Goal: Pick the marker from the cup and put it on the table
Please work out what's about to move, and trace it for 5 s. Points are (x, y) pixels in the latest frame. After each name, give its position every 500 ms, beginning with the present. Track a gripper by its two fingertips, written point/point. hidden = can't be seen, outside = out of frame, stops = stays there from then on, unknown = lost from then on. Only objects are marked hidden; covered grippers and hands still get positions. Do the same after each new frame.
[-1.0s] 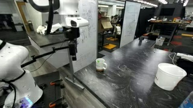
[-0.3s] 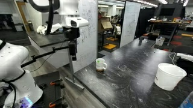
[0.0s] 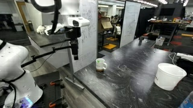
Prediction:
green marker: (100, 65) (100, 65) (100, 65) (100, 65) (100, 65) (100, 65) (100, 65) (99, 65) (99, 64) (100, 62) (102, 57)
gripper: (77, 59)/(77, 52) (92, 56)/(87, 51) (102, 54)/(94, 52) (102, 54)/(95, 53) (102, 58)/(99, 57) (102, 60)/(99, 59) (102, 62)/(98, 61) (101, 64)/(97, 62) (100, 64)/(98, 64) (101, 61)/(100, 60) (104, 56)/(102, 56)

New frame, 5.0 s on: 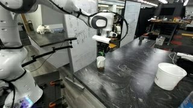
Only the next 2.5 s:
green marker: (102, 57) (98, 61) (95, 66) (96, 69) (96, 72) (96, 76)
gripper: (104, 56)/(102, 56) (100, 59)/(98, 58) (97, 64)/(95, 64) (97, 68)/(95, 68) (98, 72)/(96, 72) (105, 69)/(98, 70)

